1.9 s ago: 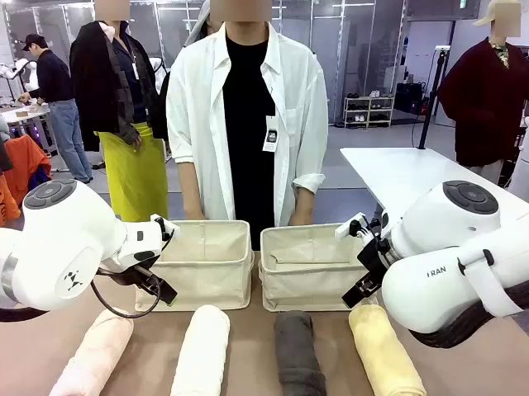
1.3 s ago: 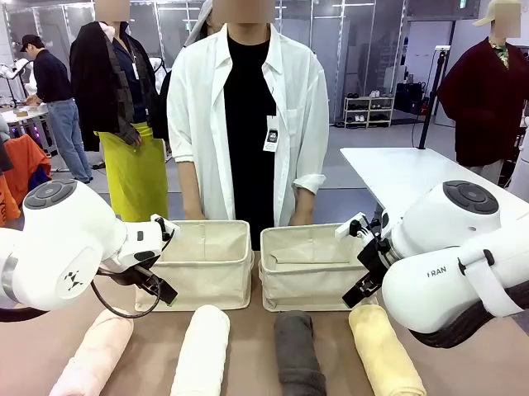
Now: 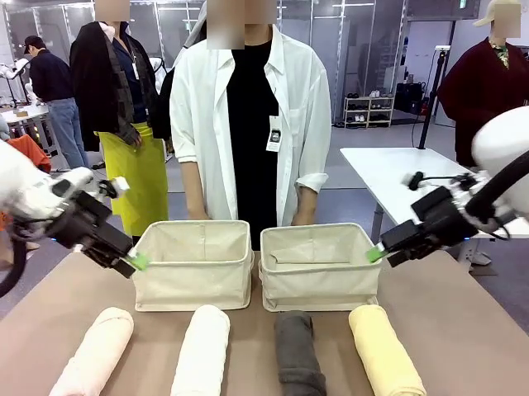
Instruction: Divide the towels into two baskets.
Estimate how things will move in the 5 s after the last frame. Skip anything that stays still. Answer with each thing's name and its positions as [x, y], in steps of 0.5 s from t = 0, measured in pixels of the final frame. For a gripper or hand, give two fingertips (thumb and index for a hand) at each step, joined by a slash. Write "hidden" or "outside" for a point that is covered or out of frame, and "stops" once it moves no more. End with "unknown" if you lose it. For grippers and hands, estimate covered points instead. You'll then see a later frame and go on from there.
hand on the left: [211, 234]/[203, 244] [210, 234]/[203, 244] [212, 234]/[204, 244] [222, 231]/[214, 242] [230, 232]/[222, 242] [231, 231]/[224, 241] [226, 230]/[219, 240] [215, 230]/[207, 240] [208, 231]/[201, 241] stops
hand on the right: [291, 236]/[298, 247] [292, 236]/[298, 247] [293, 235]/[299, 246] [298, 229]/[305, 240] [312, 215]/[323, 230] [316, 211]/[328, 231] [312, 213]/[324, 234] [307, 209]/[321, 230] [302, 209]/[317, 229] stops
robot's left gripper: [145, 266]/[133, 273] [65, 245]/[72, 270] outside outside stops
robot's right gripper: [389, 264]/[369, 257] [455, 268]/[450, 240] outside outside outside outside outside [479, 270]/[451, 248] [427, 291]/[393, 277] [405, 311]/[368, 303] [397, 336]/[358, 334]

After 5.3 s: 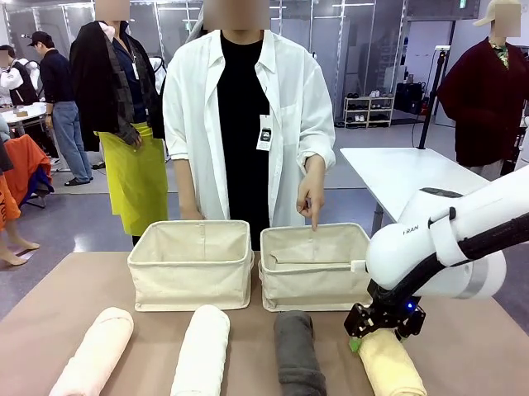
rolled yellow towel: [386, 354] [388, 352] [390, 351] [375, 312] [362, 277] [353, 258] [343, 239] [327, 234] [315, 243] [309, 253] [307, 263]
robot's right gripper: [393, 349]/[355, 349] [382, 355]/[363, 356] [383, 347]/[366, 349] [369, 284]/[360, 295] [338, 285]/[343, 301] [342, 285]/[345, 300] [328, 246]/[332, 258] [311, 237]/[315, 247] [301, 243]/[304, 253] [300, 242]/[305, 257] [300, 235]/[307, 255]

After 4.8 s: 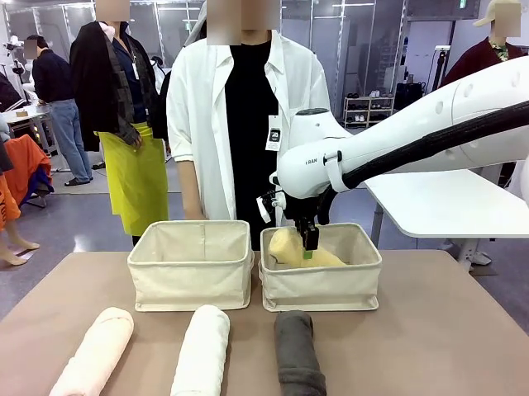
rolled yellow towel: [307, 258] [307, 269] stops
hand on the left: [207, 234]/[199, 244] [207, 234]/[199, 244] [209, 234]/[202, 244] [208, 234]/[201, 244] [213, 234]/[206, 244] [216, 233]/[208, 243] [222, 231]/[214, 241] [224, 227]/[216, 237] [216, 217]/[207, 228] [206, 206]/[197, 225] [206, 209]/[197, 229]
hand on the right: outside outside outside outside [299, 234]/[306, 245] [302, 235]/[308, 246] [307, 234]/[314, 245] [313, 234]/[320, 245] [320, 233]/[326, 244] stops
robot's right gripper: [300, 236]/[307, 256] [300, 234]/[307, 255] [300, 234]/[307, 255] [301, 230]/[308, 251] [336, 221]/[334, 235] [402, 270]/[392, 267] [492, 300]/[492, 279] [511, 318]/[516, 292] [512, 312]/[517, 287] stops

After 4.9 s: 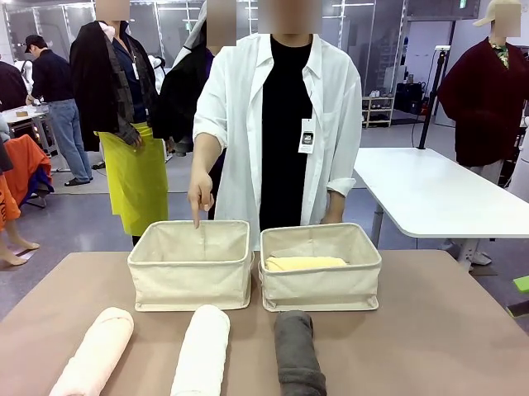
rolled pale pink towel: [93, 356] [93, 356] [93, 356] [93, 356] [93, 356] [93, 356] [93, 356] [95, 357] [91, 356] [64, 310] [86, 278]
hand on the left: [206, 209]/[197, 229] [206, 210]/[196, 229] [201, 209]/[192, 231] [196, 209]/[188, 232] [195, 210]/[189, 234] [194, 213]/[188, 237] [195, 217]/[188, 241] [198, 216]/[190, 241] [198, 214]/[192, 238] stops
hand on the right: [319, 234]/[326, 245] [313, 235]/[320, 246] [304, 236]/[311, 246] [295, 236]/[302, 247] stops
robot's left gripper: outside [15, 253]/[17, 274] [83, 273]/[68, 280] [96, 310]/[70, 312] [110, 320]/[80, 321] [112, 334]/[80, 334] [114, 354]/[83, 354] [110, 362]/[91, 361] [106, 357]/[93, 356] [82, 315]/[81, 304] [90, 290]/[101, 274]

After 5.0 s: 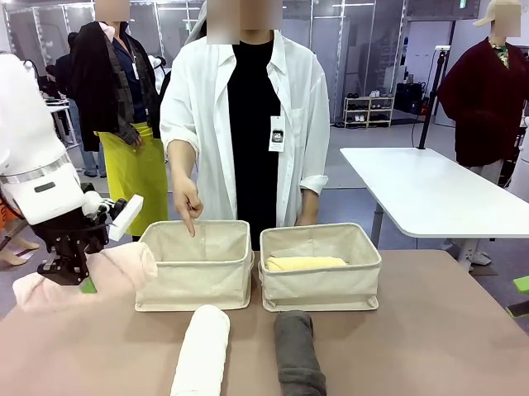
rolled pale pink towel: [86, 278] [92, 271] [142, 243] [186, 230] [192, 252] [195, 266] hidden hidden hidden hidden hidden
hand on the left: [198, 211]/[193, 237] [198, 211]/[193, 237] [199, 211]/[194, 236] [203, 211]/[197, 234] outside outside outside outside [202, 234]/[194, 244] stops
robot's left gripper: [90, 290]/[101, 274] [93, 293]/[104, 277] [144, 242]/[154, 230] [187, 235]/[195, 226] [188, 255]/[200, 240] [188, 256]/[204, 237] [188, 253]/[203, 232] [190, 256]/[206, 235] [183, 237]/[198, 219] [124, 223]/[140, 216] [4, 262]/[26, 270]

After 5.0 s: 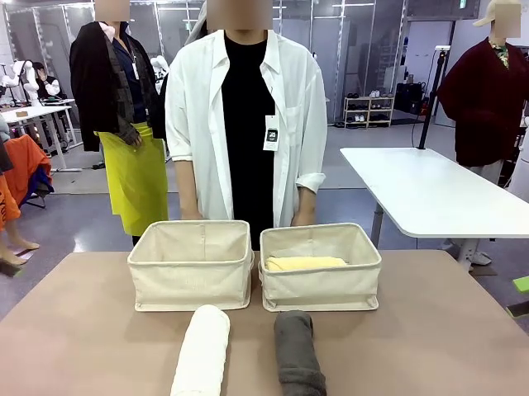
hand on the left: [204, 234]/[197, 244] [208, 234]/[200, 244] [213, 226]/[205, 236] [214, 205]/[209, 219] [214, 209]/[203, 230] [214, 207]/[203, 229] [209, 205]/[200, 227] [202, 207]/[193, 230] [203, 209]/[195, 233] stops
hand on the right: [291, 234]/[298, 245] [294, 234]/[301, 245] [301, 234]/[308, 245] [317, 234]/[323, 245] [320, 233]/[326, 244] [317, 234]/[323, 245] [304, 233]/[311, 244] [291, 233]/[298, 244] stops
robot's left gripper: [4, 262]/[26, 270] outside outside outside outside outside [45, 283]/[49, 306] [126, 282]/[113, 303] [182, 303]/[158, 318] [185, 304]/[160, 319] [200, 322]/[171, 335]

